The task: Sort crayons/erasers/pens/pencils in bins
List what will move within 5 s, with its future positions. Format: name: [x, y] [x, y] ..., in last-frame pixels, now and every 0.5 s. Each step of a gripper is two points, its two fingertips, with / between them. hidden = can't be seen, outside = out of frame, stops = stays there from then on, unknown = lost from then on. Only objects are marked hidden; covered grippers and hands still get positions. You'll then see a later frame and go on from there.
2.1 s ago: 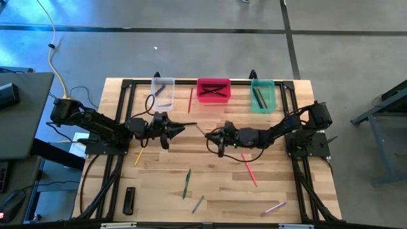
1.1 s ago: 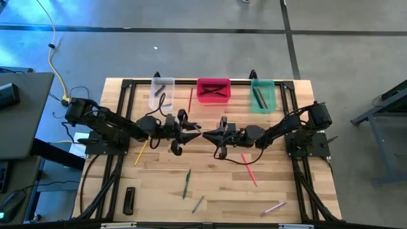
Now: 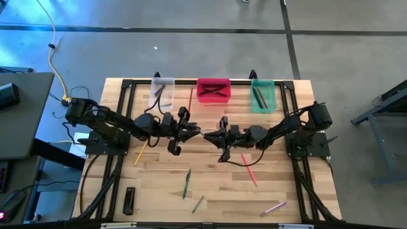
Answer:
gray crayon: [200, 132] [200, 132] [199, 130] [195, 119] hidden [160, 94] [161, 96] hidden hidden hidden hidden
robot's left gripper: [200, 130]/[200, 132] [200, 132]/[200, 132] [200, 127]/[200, 128] [193, 111]/[193, 111] [182, 92]/[182, 92] [172, 87]/[172, 87] [167, 89]/[167, 89] [165, 89]/[167, 90] [163, 80]/[164, 81] [188, 98]/[188, 98] [191, 113]/[191, 113]
robot's right gripper: [204, 136]/[204, 135] [204, 137]/[204, 135] [202, 142]/[203, 132] [213, 137]/[214, 134] [225, 133]/[225, 133] [226, 132]/[226, 132] [226, 132]/[226, 132] [226, 132]/[226, 132] [226, 132]/[226, 132] [235, 128]/[235, 128] [235, 125]/[235, 125]

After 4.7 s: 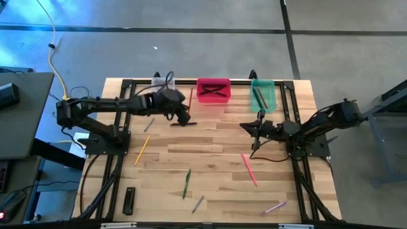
robot's right gripper: [240, 124]/[240, 124] [233, 126]/[233, 126] stops

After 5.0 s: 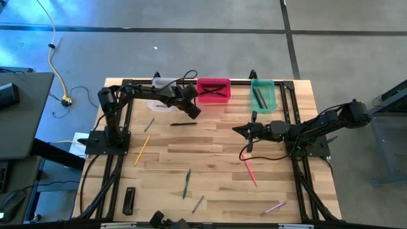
red pencil: hidden hidden [192, 100] [188, 98] [189, 100] [192, 104] [193, 104] [192, 106] [190, 108] [189, 111] [196, 118]
pink bin: [214, 90] [215, 91] [225, 94] stops
robot's left gripper: [188, 106]/[190, 107] [189, 107]/[190, 108] [186, 106]/[186, 106] [186, 101]/[186, 101] [193, 103]/[193, 103] [190, 101]/[192, 104] [191, 101]/[193, 105] [190, 105]/[191, 107] [190, 106]/[190, 106] [188, 111]/[188, 111] [192, 119]/[192, 119]

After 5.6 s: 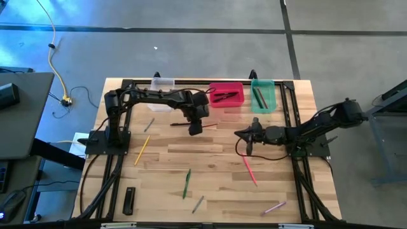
red pencil: [203, 127] [212, 127] [220, 128] [221, 128] [218, 129] [221, 128] [234, 118] [240, 118] [240, 119] [242, 118] [254, 106]
robot's left gripper: [201, 126]/[201, 126] [210, 128]/[210, 128] [218, 129]/[218, 129] [219, 129]/[219, 129] [216, 131]/[216, 131] [215, 133]/[215, 133] [200, 132]/[200, 132] [197, 134]/[197, 134] stops
robot's right gripper: [234, 133]/[234, 133] [231, 132]/[231, 132] [236, 131]/[236, 131] [229, 131]/[229, 131] [220, 128]/[221, 123] [210, 129]/[211, 129] [237, 127]/[240, 124] [246, 125]/[250, 121] [247, 128]/[250, 126] [247, 128]/[248, 128] [258, 113]/[258, 113]

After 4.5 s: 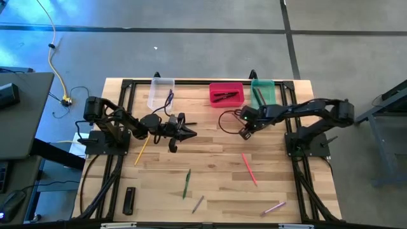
red pencil: [242, 118] [254, 106] [261, 98] stops
pink bin: [226, 95] [226, 95] [226, 95] [226, 95] [226, 95] [225, 94] [221, 92] stops
robot's left gripper: [197, 134]/[197, 134] [197, 134]/[197, 134] [197, 134]/[197, 134] [197, 132]/[197, 132] [191, 114]/[191, 114] [173, 94]/[173, 94] [172, 93]/[172, 93] [174, 89]/[174, 89] [184, 90]/[184, 90] [192, 115]/[192, 115] [195, 138]/[195, 138]
robot's right gripper: [247, 128]/[248, 128] [258, 113]/[258, 113] [266, 103]/[266, 103] [264, 102]/[266, 101] [249, 96]/[250, 96] [243, 97]/[243, 97] [238, 98]/[238, 98] [235, 96]/[235, 96] [240, 94]/[240, 94] [234, 89]/[234, 89] [235, 92]/[235, 92]

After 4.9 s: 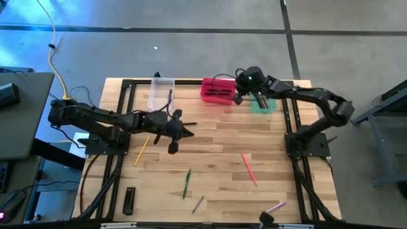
pink pencil: [249, 169] [249, 169] [249, 169] [249, 169] [249, 169] [249, 169] [251, 168] [256, 163] [259, 145] [261, 110] [262, 97]
robot's right gripper: [234, 87]/[234, 87] [237, 114]/[237, 114] [244, 136]/[244, 136] [250, 145]/[250, 145] [248, 150]/[249, 149] [244, 159]/[248, 156] [245, 159]/[248, 157] [249, 157]/[249, 157] [252, 141]/[253, 141] [257, 102]/[257, 102] [257, 86]/[257, 85]

